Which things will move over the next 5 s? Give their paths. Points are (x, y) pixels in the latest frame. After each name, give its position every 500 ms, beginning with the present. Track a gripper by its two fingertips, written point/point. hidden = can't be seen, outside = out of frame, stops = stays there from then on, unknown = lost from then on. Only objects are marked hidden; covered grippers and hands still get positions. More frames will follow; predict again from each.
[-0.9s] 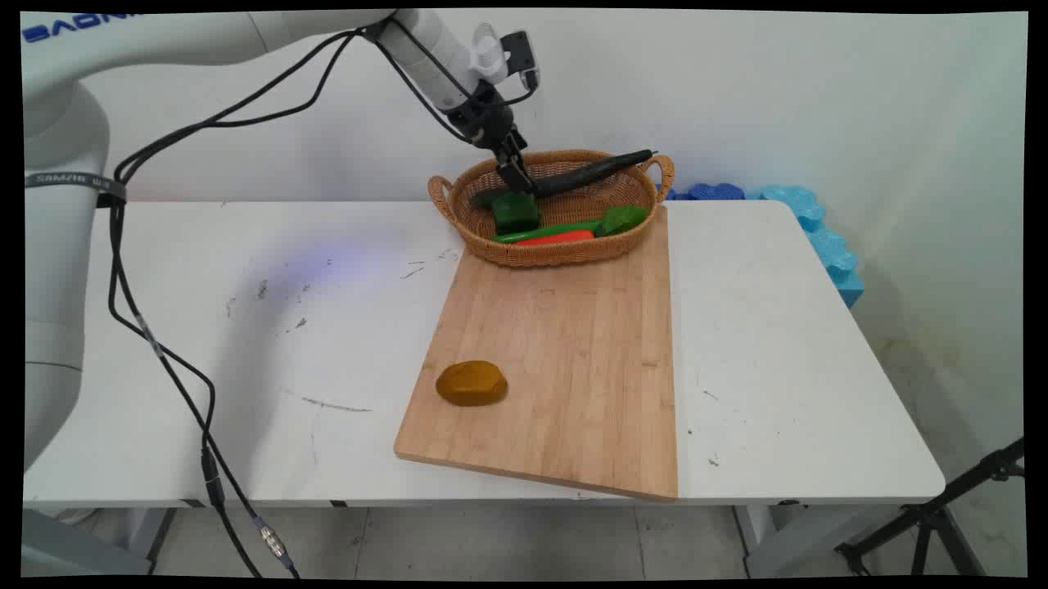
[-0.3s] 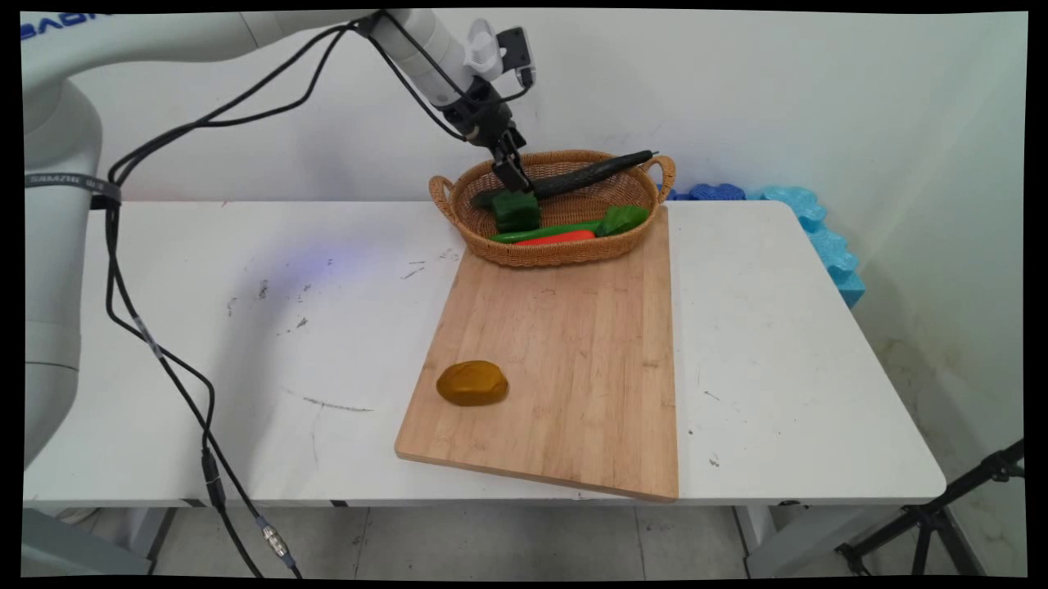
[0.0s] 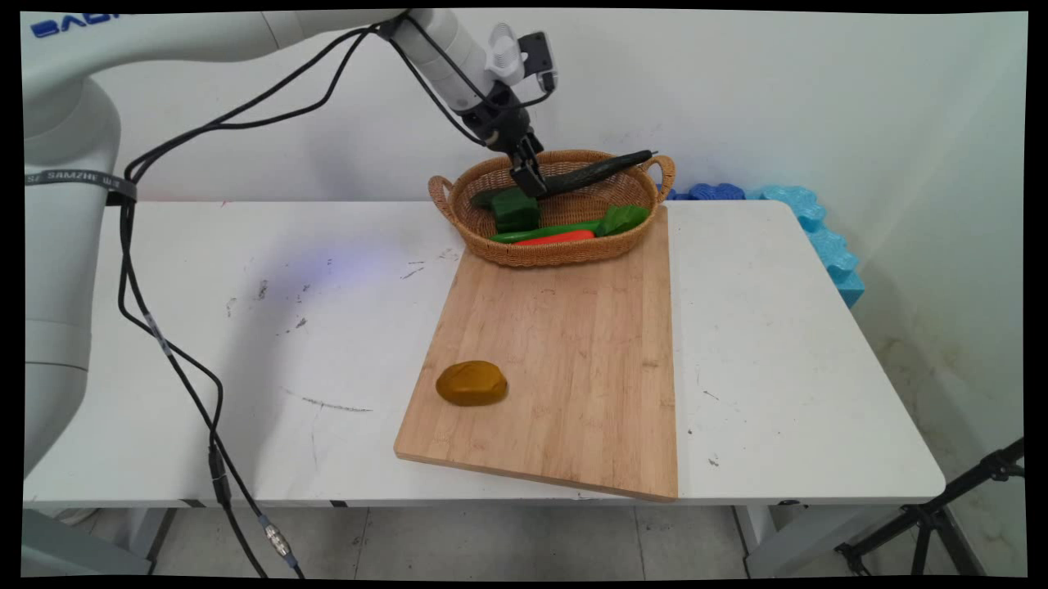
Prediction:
yellow-brown toy potato: (472, 383) (472, 383) (472, 383) (472, 383) (472, 383) (472, 383) (472, 383) (472, 383) (473, 381) (486, 364) (499, 347)
robot gripper: (539, 195)/(542, 175) (551, 205)/(548, 167) (542, 228)/(536, 183) (520, 260)/(514, 212) (482, 311)/(484, 258) (462, 341)/(468, 287) (453, 369)/(462, 314) (452, 388)/(461, 334) (459, 395)/(467, 350) (473, 377)/(478, 338) (486, 358)/(490, 326)

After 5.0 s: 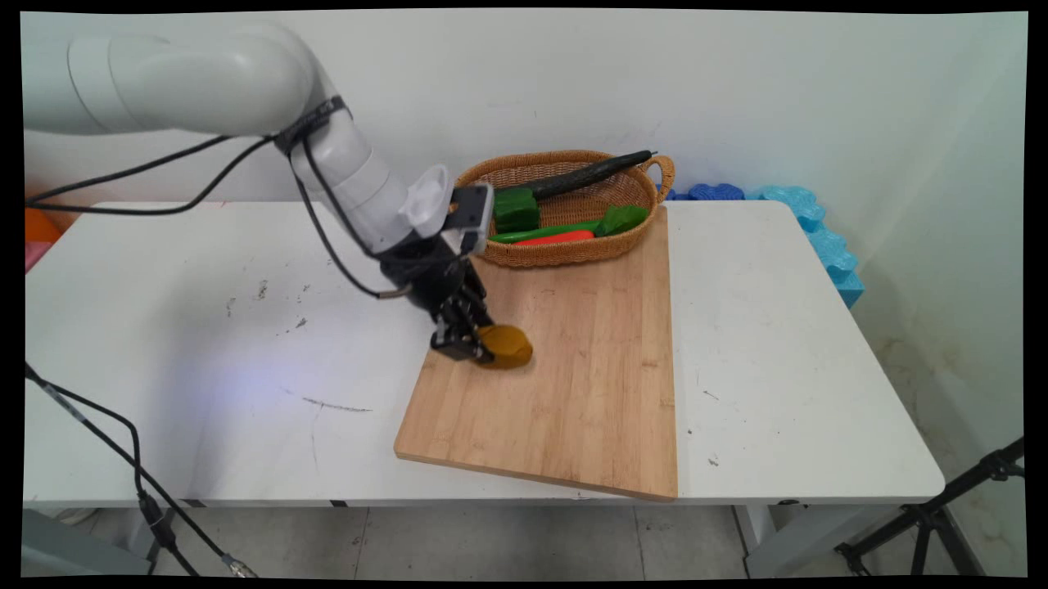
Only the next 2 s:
yellow-brown toy potato: (499, 347) (519, 277) (540, 220) (565, 198) (581, 191)
robot gripper: (486, 358)/(490, 326) (507, 289)/(507, 257) (529, 232)/(527, 202) (556, 209)/(553, 182) (573, 201)/(570, 177)

